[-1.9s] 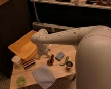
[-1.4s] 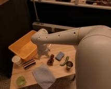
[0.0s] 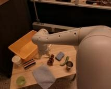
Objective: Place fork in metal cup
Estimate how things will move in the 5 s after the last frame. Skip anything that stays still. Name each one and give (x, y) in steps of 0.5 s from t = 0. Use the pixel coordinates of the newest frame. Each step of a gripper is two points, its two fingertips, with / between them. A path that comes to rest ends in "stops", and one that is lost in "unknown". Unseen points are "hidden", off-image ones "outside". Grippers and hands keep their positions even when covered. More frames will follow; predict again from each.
metal fork: (42, 58) (42, 58) (42, 58) (42, 58) (42, 58) (42, 58) (42, 58) (42, 58) (43, 56) (46, 50) (51, 47)
robot's right gripper: (39, 58)/(50, 56) (43, 54)/(52, 50) (44, 53)/(52, 49) (43, 52)/(49, 46) (41, 54)/(46, 48) (40, 58)/(44, 52) (39, 61)/(43, 54) (41, 60)/(42, 57) (41, 56)/(42, 55) (44, 48)/(45, 48) (49, 46)/(50, 45)

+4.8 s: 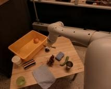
metal fork: (49, 47) (53, 48) (60, 53) (66, 60) (72, 68) (74, 71) (74, 71) (74, 69) (74, 68) (75, 66) (75, 66)
metal cup: (69, 65) (69, 65) (69, 65) (69, 65) (69, 65) (69, 65) (69, 65) (69, 64) (69, 63) stops
robot's right gripper: (48, 46)/(49, 45) (51, 47)/(52, 47) (59, 51)/(59, 51) (65, 59)/(66, 59) (70, 67)/(71, 66) (74, 70)/(75, 70) (74, 69)/(74, 69) (73, 68)/(74, 68) (73, 66)/(73, 66) (74, 65)/(75, 65) (74, 65)/(74, 65)

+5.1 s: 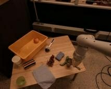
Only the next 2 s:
metal fork: (75, 66) (74, 65) (73, 63) (72, 63) (70, 62)
robot's right gripper: (74, 65)/(74, 65) (73, 64)/(74, 64) (73, 63)/(74, 63) (70, 62)/(76, 62) (66, 62)/(77, 61)

